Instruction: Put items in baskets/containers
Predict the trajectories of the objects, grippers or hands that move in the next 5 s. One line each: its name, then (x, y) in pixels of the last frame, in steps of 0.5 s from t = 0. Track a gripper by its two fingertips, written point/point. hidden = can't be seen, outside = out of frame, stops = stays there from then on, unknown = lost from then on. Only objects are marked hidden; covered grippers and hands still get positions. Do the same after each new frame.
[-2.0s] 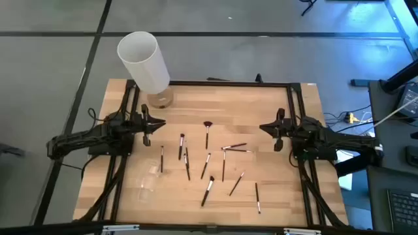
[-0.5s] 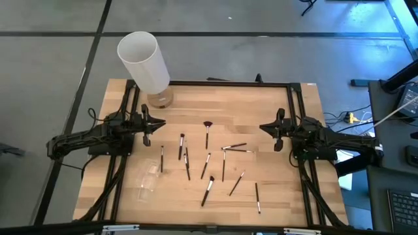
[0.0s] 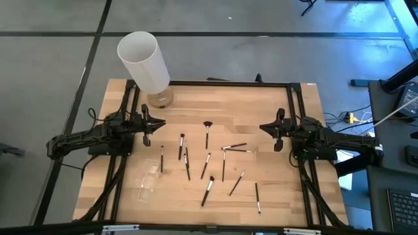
round-tipped makeup brush: (181, 146) (181, 146) (181, 146) (181, 146) (181, 146) (181, 146) (181, 146) (180, 146) (178, 146) (174, 144) (168, 138)
robot's left gripper: (166, 122)/(166, 123) (166, 122)/(166, 123) (164, 119)/(164, 120) (161, 114)/(161, 116) (171, 116)/(171, 116) (176, 124)/(176, 124) (179, 136)/(183, 138) (180, 138)/(184, 140) (178, 139)/(181, 140) (177, 137)/(179, 138) (177, 133)/(178, 135)
robot's right gripper: (260, 127)/(260, 126) (260, 127)/(260, 126) (261, 126)/(261, 126) (264, 111)/(264, 111) (258, 100)/(259, 100) (252, 102)/(255, 100) (250, 103)/(255, 100) (251, 105)/(256, 102) (253, 106)/(258, 103) (249, 102)/(254, 98) (249, 99)/(254, 96)

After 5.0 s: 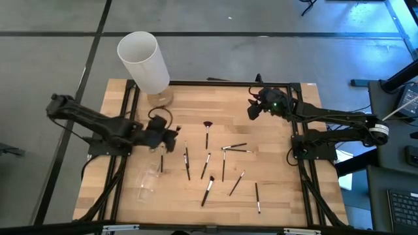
round-tipped makeup brush: (168, 138) (158, 148) (154, 153) (153, 158) (153, 160) (153, 162) stops
robot's left gripper: (177, 133)/(178, 135) (166, 145)/(167, 147) (162, 150)/(163, 152) (161, 155)/(162, 158) (161, 156)/(162, 159) (163, 141)/(166, 145) (186, 132)/(189, 134) (206, 138)/(209, 142) (220, 126)/(221, 131) (216, 123)/(219, 126) (210, 141)/(213, 144)
robot's right gripper: (249, 99)/(254, 96) (249, 99)/(254, 95) (250, 99)/(254, 96) (250, 99)/(254, 96) (249, 98)/(254, 95) (248, 97)/(252, 94) (255, 97)/(260, 93) (260, 99)/(266, 96) (261, 105)/(267, 102) (256, 101)/(261, 98) (253, 113)/(258, 110)

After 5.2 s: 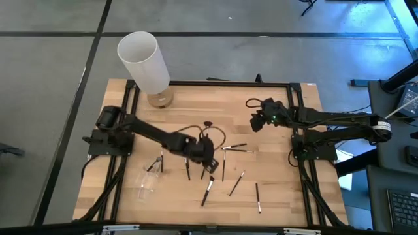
large angled makeup brush: (208, 191) (208, 191) (208, 191) (208, 191) (207, 191) (204, 188) (198, 181) (180, 170) (163, 159) (156, 158) (152, 159)
robot's left gripper: (210, 162)/(213, 164) (210, 179)/(213, 181) (210, 180)/(214, 182) (209, 177)/(215, 181) (209, 179)/(214, 183) (208, 181)/(210, 183) (200, 169)/(202, 170) (179, 149)/(181, 151) (171, 150)/(173, 152) (156, 145)/(158, 147) (158, 151)/(160, 153)

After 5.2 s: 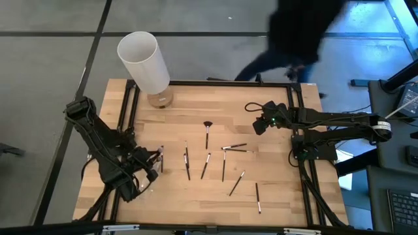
small black and silver makeup brush: (234, 146) (234, 146) (234, 146) (234, 146) (234, 146) (234, 146) (234, 146) (230, 143) (220, 133) stops
robot's left gripper: (158, 152)/(160, 154) (155, 152)/(159, 156) (162, 134)/(167, 139) (191, 131)/(196, 136) (202, 133)/(205, 137) (204, 137)/(206, 142) (196, 137)/(198, 142) (204, 128)/(207, 133) (193, 120)/(197, 128) (201, 119)/(204, 129) (215, 124)/(216, 136)
robot's right gripper: (257, 118)/(262, 114) (257, 118)/(262, 115) (254, 118)/(259, 114) (248, 127)/(251, 122) (240, 146)/(240, 143) (237, 147)/(237, 144) (237, 149)/(237, 147) (236, 146)/(236, 145) (219, 136)/(219, 135) (218, 130)/(218, 129) (221, 130)/(221, 129)

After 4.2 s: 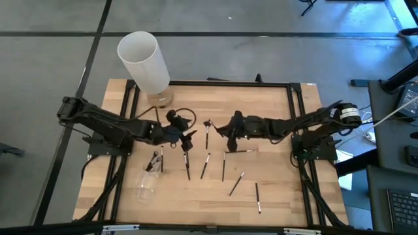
small black and silver makeup brush: (216, 129) (218, 130) (221, 131) (223, 132) (222, 133) (222, 133) (216, 135) (187, 138) (167, 171) (172, 176) (190, 181)
robot's left gripper: (192, 121)/(197, 130) (205, 121)/(207, 132) (223, 125)/(223, 137) (224, 125)/(225, 135) (224, 127)/(225, 132) (226, 127)/(226, 128) (227, 128)/(227, 129) (190, 137)/(190, 138) (169, 171)/(169, 172) (161, 172)/(161, 173) (169, 171)/(169, 172)
robot's right gripper: (217, 131)/(217, 130) (218, 130)/(218, 129) (221, 131)/(221, 130) (221, 134)/(221, 133) (221, 136)/(221, 134) (221, 136)/(221, 135) (221, 136)/(221, 134) (224, 131)/(225, 126) stops

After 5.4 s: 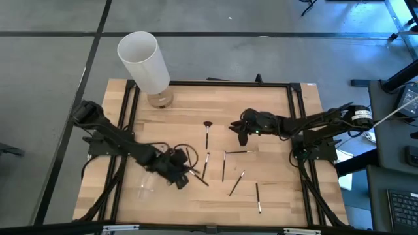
small black and silver makeup brush: (198, 178) (198, 178) (198, 178) (198, 178) (198, 178) (198, 178) (198, 178) (198, 178) (196, 180) (191, 185) (186, 190)
black and silver eyeshadow brush: (206, 166) (206, 166) (206, 166) (206, 166) (206, 166) (206, 166) (206, 166) (206, 166) (204, 165) (200, 163) (196, 161)
robot's left gripper: (189, 168)/(190, 170) (190, 156)/(191, 158) (167, 146)/(171, 148) (160, 149)/(165, 153) (158, 149)/(163, 153) (182, 142)/(187, 146) (201, 147)/(205, 151) (204, 158)/(209, 160) (202, 160)/(207, 162) (197, 160)/(199, 161) (199, 155)/(200, 155)
robot's right gripper: (229, 127)/(230, 124) (233, 131)/(235, 127) (234, 127)/(236, 124) (235, 128)/(237, 125) (235, 128)/(237, 125) (237, 129)/(239, 125) (245, 128)/(247, 124) stops

